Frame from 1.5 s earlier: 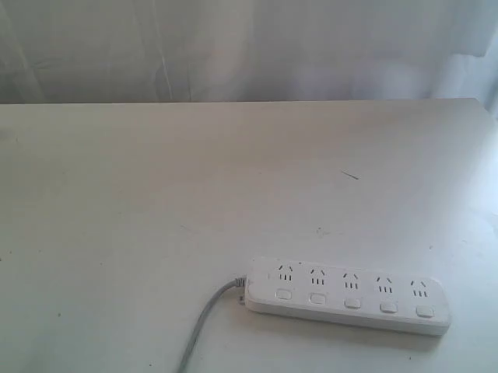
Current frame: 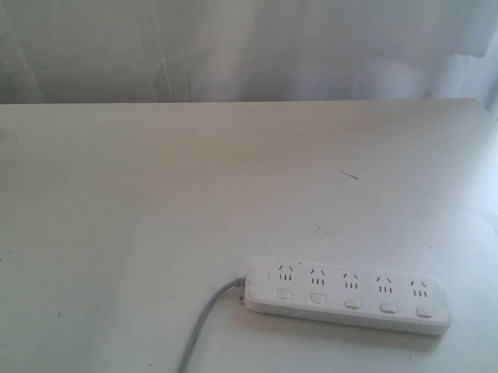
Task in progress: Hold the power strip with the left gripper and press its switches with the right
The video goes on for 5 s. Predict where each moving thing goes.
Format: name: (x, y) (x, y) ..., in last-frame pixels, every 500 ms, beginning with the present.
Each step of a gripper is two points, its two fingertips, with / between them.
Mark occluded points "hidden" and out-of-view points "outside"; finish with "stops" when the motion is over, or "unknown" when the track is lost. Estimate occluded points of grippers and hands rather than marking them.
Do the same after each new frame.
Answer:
robot's left gripper: outside outside outside outside (26, 9)/(28, 11) outside outside outside stops

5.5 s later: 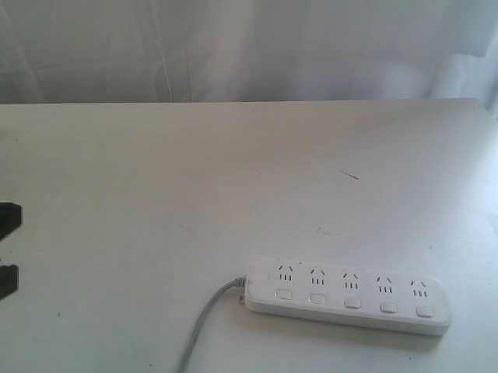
white power strip: (347, 297) (347, 297) (347, 297) (347, 297) (347, 297) (347, 297) (347, 297) (347, 297) (367, 309) (375, 313) (386, 315)
robot's left gripper: (7, 152)/(10, 153) (164, 236)/(165, 241) (227, 179)/(227, 183) (297, 177)/(298, 199) (323, 180)/(328, 266) (321, 186)/(324, 259) (319, 211)/(315, 279) (296, 215)/(296, 274) (336, 226)/(332, 290) (336, 229)/(335, 292) (353, 223)/(357, 287)

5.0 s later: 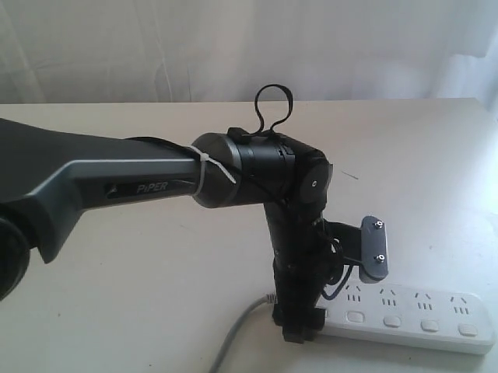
white power strip: (386, 315) (386, 315) (362, 314) (300, 280) (259, 281) (241, 291) (238, 305) (235, 317) stops
robot's left gripper: (353, 223)/(357, 287) (357, 228)/(366, 290) (334, 223)/(333, 283) (278, 190)/(281, 246) (221, 193)/(226, 249) (232, 209)/(243, 266) (215, 235)/(214, 295) (217, 225)/(220, 296) (217, 230)/(218, 304) (214, 241)/(215, 300) (215, 241)/(216, 300)

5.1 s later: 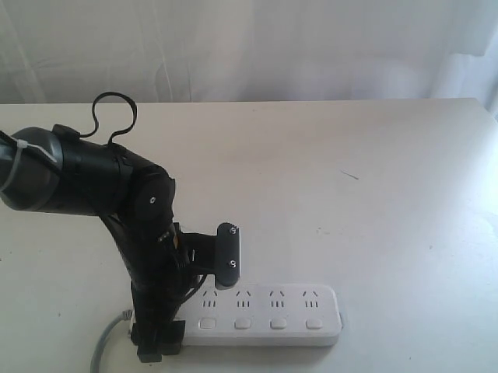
robot's right gripper: outside outside outside outside (431, 130)/(431, 130) (295, 247)/(295, 247) (247, 315)/(247, 315) (236, 302)/(236, 302) (227, 312)/(228, 312) (222, 323)/(222, 323) (228, 317)/(228, 317)

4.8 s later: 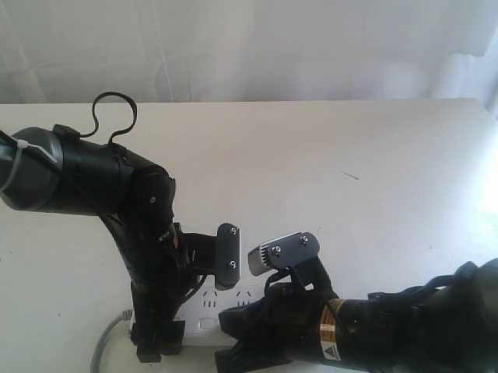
white power strip: (236, 315) (237, 313) (243, 306) (240, 311) (238, 316) (234, 321) stops
robot's right gripper: (223, 321)/(223, 321) (230, 314)/(230, 314) (236, 303)/(236, 303) (244, 302)/(244, 302) (240, 313)/(240, 313) (241, 328)/(241, 328) (230, 332)/(230, 331) (234, 319)/(234, 319) (242, 320)/(242, 320) (240, 324)/(240, 323) (228, 327)/(228, 327)

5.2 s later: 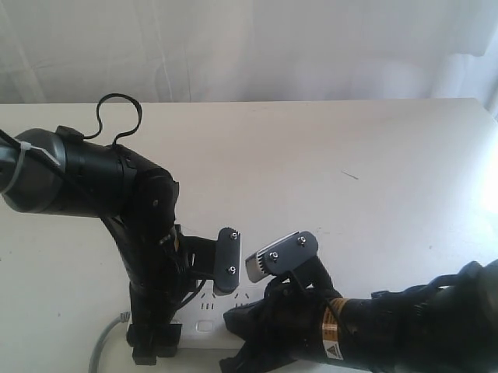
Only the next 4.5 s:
robot's right gripper: (227, 321)/(227, 321) (258, 313)/(258, 313) (262, 318)/(262, 318) (271, 311)/(271, 311) (273, 312)/(273, 312) (261, 310)/(261, 310) (276, 312)/(276, 312) (277, 316)/(277, 316) (268, 305)/(268, 305) (266, 309)/(266, 309)

